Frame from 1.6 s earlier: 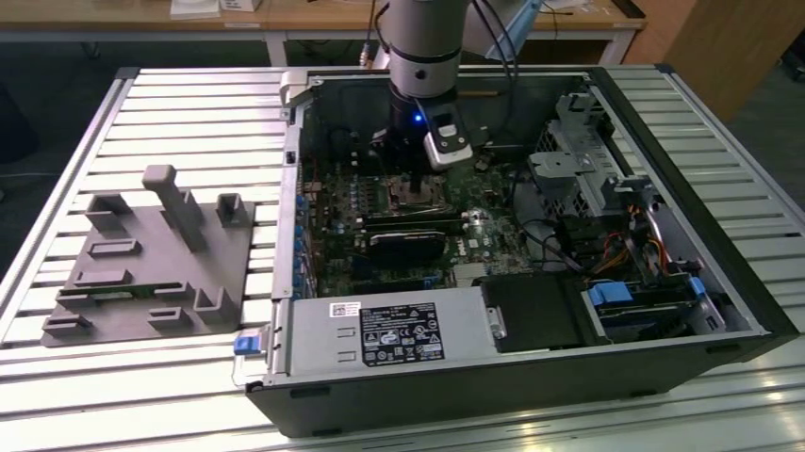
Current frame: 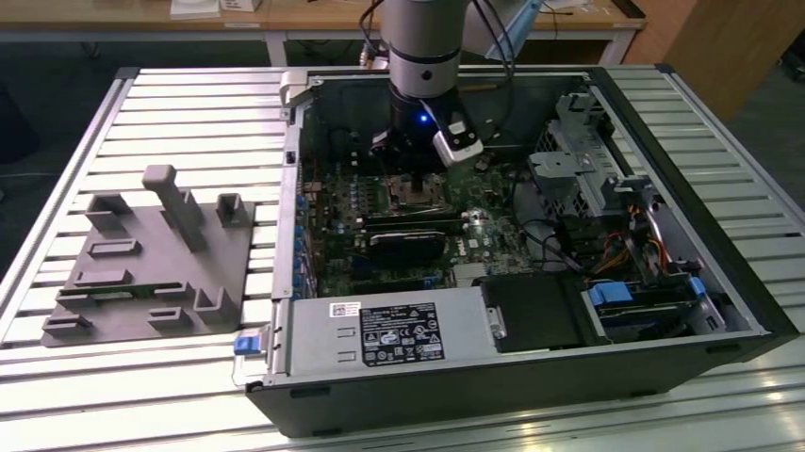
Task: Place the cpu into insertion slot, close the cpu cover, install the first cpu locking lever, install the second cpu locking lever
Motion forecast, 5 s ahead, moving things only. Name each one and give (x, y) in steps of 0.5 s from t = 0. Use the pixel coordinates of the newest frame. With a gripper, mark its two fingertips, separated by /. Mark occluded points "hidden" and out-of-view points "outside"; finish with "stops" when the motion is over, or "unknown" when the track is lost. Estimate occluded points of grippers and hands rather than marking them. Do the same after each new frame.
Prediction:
gripper: (418, 193)/(418, 193) (418, 192)/(418, 192) (419, 191)/(419, 191) (416, 191)/(416, 191) (410, 192)/(409, 192) (404, 194)/(404, 194) stops

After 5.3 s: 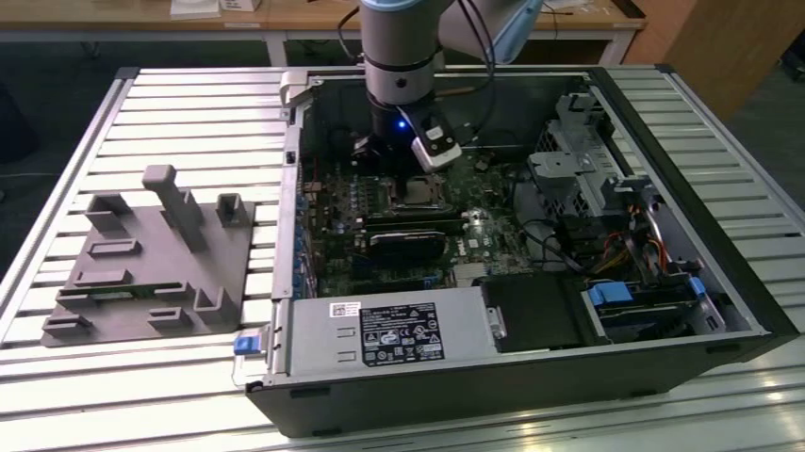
gripper: (404, 196)/(403, 196) (409, 196)/(408, 196) (415, 196)/(415, 196) (417, 197)/(417, 197) (421, 196)/(421, 197) (422, 195)/(421, 195) (421, 195)/(420, 195) (413, 195)/(413, 195) (406, 194)/(405, 194) stops

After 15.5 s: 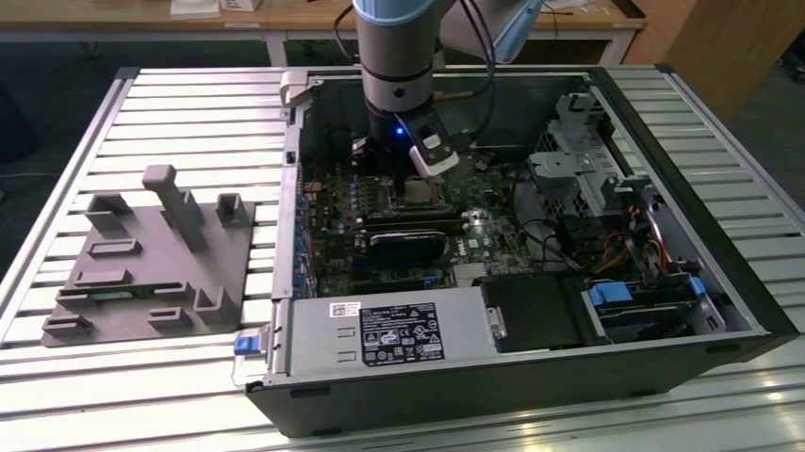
gripper: (401, 193)/(401, 193) (402, 191)/(402, 191) (410, 191)/(410, 191) (416, 193)/(416, 193) (418, 191)/(417, 191) (418, 186)/(418, 186) (419, 184)/(418, 184) (419, 184)/(418, 184) stops

